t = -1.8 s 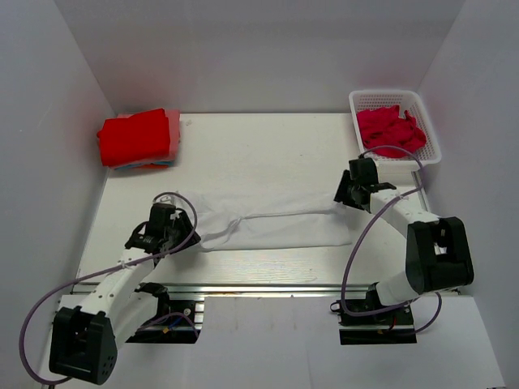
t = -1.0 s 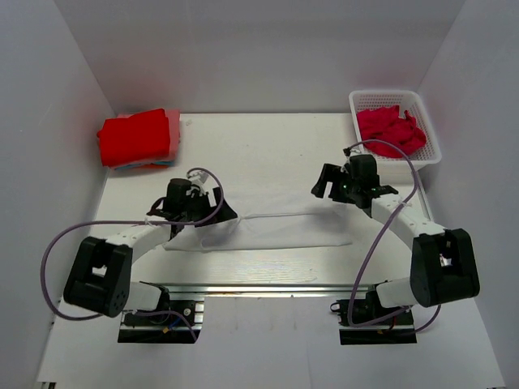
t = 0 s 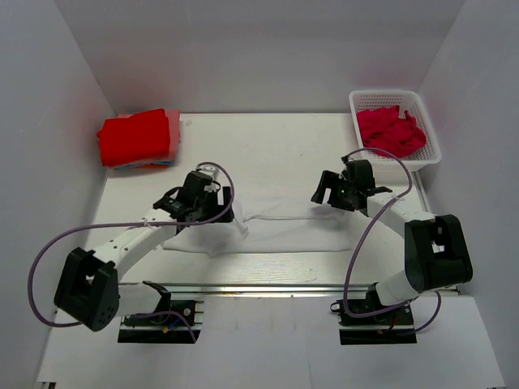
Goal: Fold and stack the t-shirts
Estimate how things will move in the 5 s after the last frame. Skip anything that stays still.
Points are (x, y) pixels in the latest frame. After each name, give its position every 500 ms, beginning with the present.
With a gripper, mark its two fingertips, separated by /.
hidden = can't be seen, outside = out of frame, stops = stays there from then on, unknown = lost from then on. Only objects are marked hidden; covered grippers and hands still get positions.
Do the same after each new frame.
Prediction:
white t-shirt: (259, 224) (259, 224) (259, 224) (259, 224) (258, 222) (258, 222) (258, 222) (259, 222) (259, 220) (257, 213) (250, 198)
robot's left gripper: (208, 216)/(233, 216) (174, 215)/(193, 209) (187, 204)/(193, 203) (185, 200)/(185, 200) (179, 190)/(186, 189) (183, 177)/(206, 173) (245, 213)/(257, 217) (252, 220)/(259, 224) (234, 187)/(252, 190) (206, 198)/(227, 191) (253, 132)/(268, 129)
robot's right gripper: (312, 199)/(333, 204) (314, 199)/(335, 204) (315, 199)/(336, 204) (315, 200)/(336, 205) (315, 201)/(336, 205) (315, 197)/(336, 201) (313, 196)/(334, 199) (313, 198)/(334, 202) (313, 189)/(334, 194) (308, 197)/(328, 202) (274, 242)/(290, 234)

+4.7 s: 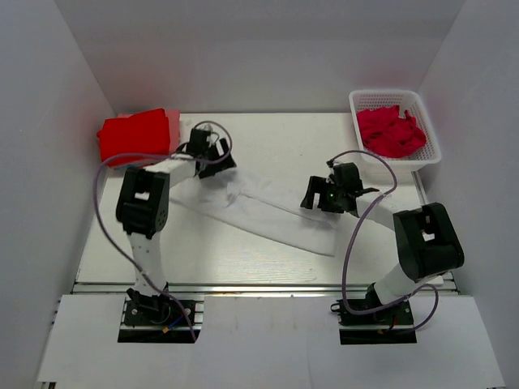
white t-shirt: (255, 209) (248, 192) (247, 191) (247, 190) (247, 190) (248, 190) (249, 187) (250, 165) (246, 159) (244, 156) (244, 156)
robot's left gripper: (216, 174)/(236, 167) (263, 132)/(277, 129) (264, 130)/(279, 128) (210, 132)/(234, 131) (203, 248)/(226, 243) (220, 260)/(224, 258) (226, 244)/(226, 244) (227, 198)/(227, 198) (226, 168)/(226, 168) (225, 153)/(225, 153) (216, 151)/(231, 147)
robot's right gripper: (301, 206)/(322, 208) (258, 257)/(269, 243) (255, 250)/(264, 232) (267, 240)/(282, 224) (264, 262)/(278, 246) (267, 258)/(271, 255) (270, 253)/(270, 253) (267, 199)/(267, 199) (270, 168)/(270, 168) (270, 160)/(270, 160) (267, 155)/(271, 153)

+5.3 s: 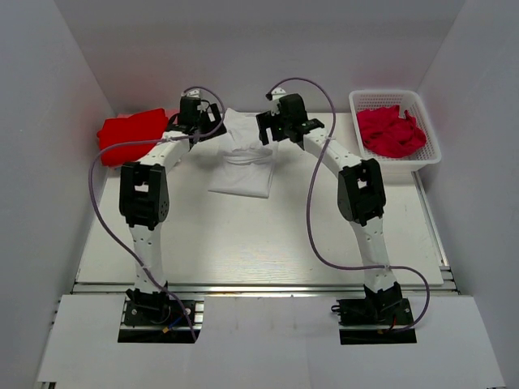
robot's left gripper: (205, 137)/(226, 130) (219, 176)/(237, 172) (229, 185)/(242, 182) (227, 189)/(241, 186) (222, 190)/(238, 190) (227, 190)/(242, 193) (229, 196)/(243, 200) (229, 197)/(243, 201) (229, 194)/(244, 197) (197, 170)/(219, 166) (204, 202)/(219, 198)
robot's right gripper: (259, 138)/(279, 131) (243, 177)/(258, 165) (239, 176)/(253, 168) (232, 138)/(249, 134) (240, 147)/(255, 131) (235, 168)/(242, 147) (239, 167)/(245, 145) (240, 148)/(252, 130) (250, 135)/(267, 121) (268, 141)/(290, 134) (265, 201)/(282, 197)

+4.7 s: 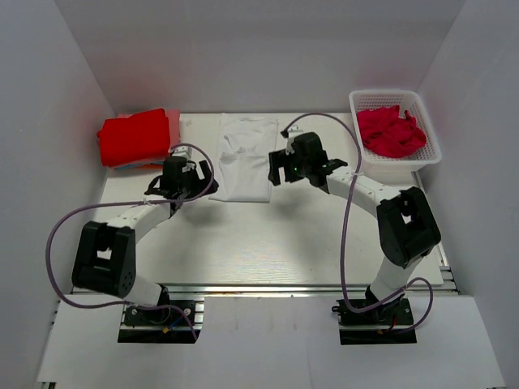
white t-shirt: (246, 159) (246, 159) (246, 159) (251, 183) (258, 201) (257, 198) (257, 194) (258, 191) stops
robot's left gripper: (196, 191)/(217, 185) (209, 199)/(219, 196) (218, 196)/(218, 196) (224, 217)/(224, 217) (224, 200)/(224, 200) (229, 175)/(229, 175) (233, 163)/(233, 163) (227, 163)/(244, 157) (233, 162)/(250, 158) (246, 179)/(259, 175) (236, 166)/(253, 165)
robot's right gripper: (269, 177)/(289, 170) (264, 203)/(276, 201) (266, 199)/(266, 199) (280, 218)/(280, 218) (289, 205)/(289, 205) (294, 188)/(294, 188) (293, 176)/(293, 176) (282, 170)/(300, 169) (271, 170)/(287, 166) (266, 206)/(278, 204) (269, 198)/(281, 193)

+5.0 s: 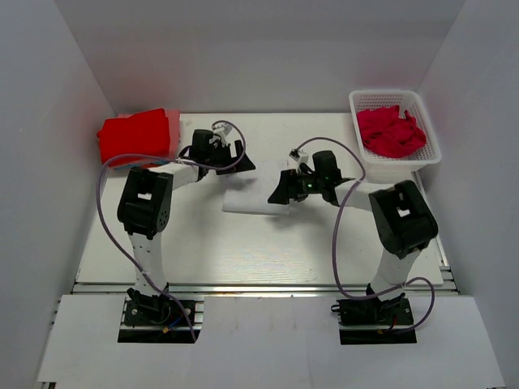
white t-shirt: (257, 188) (257, 188) (257, 188) (257, 186) (228, 158) (203, 122) (173, 116) (151, 121) (141, 124) (139, 125) (135, 127)
robot's left gripper: (238, 169)/(254, 167) (219, 164)/(240, 164) (226, 185)/(245, 187) (237, 185)/(237, 185) (219, 151)/(219, 151) (190, 108)/(190, 108) (158, 96)/(158, 96) (128, 108)/(128, 108) (118, 119)/(118, 119) (109, 116)/(114, 116) (99, 115)/(125, 114)
robot's right gripper: (268, 200)/(281, 196) (281, 191)/(297, 184) (288, 198)/(306, 192) (294, 195)/(314, 189) (299, 194)/(320, 189) (299, 194)/(320, 189) (297, 190)/(318, 185) (293, 187)/(314, 182) stops

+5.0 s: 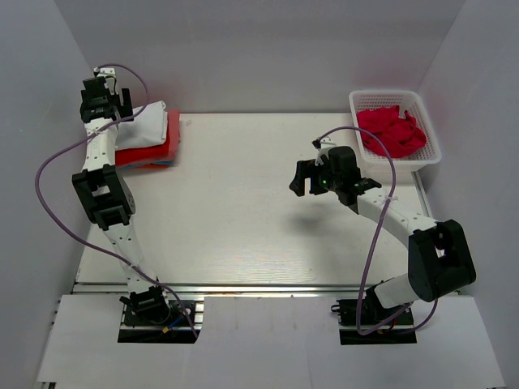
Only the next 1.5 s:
robot's left gripper: (99, 115)/(125, 114) (127, 122)/(151, 119) (205, 157)/(227, 160) unknown
robot's right gripper: (290, 186)/(311, 181) (289, 187)/(309, 182) (300, 199)/(321, 195) unknown

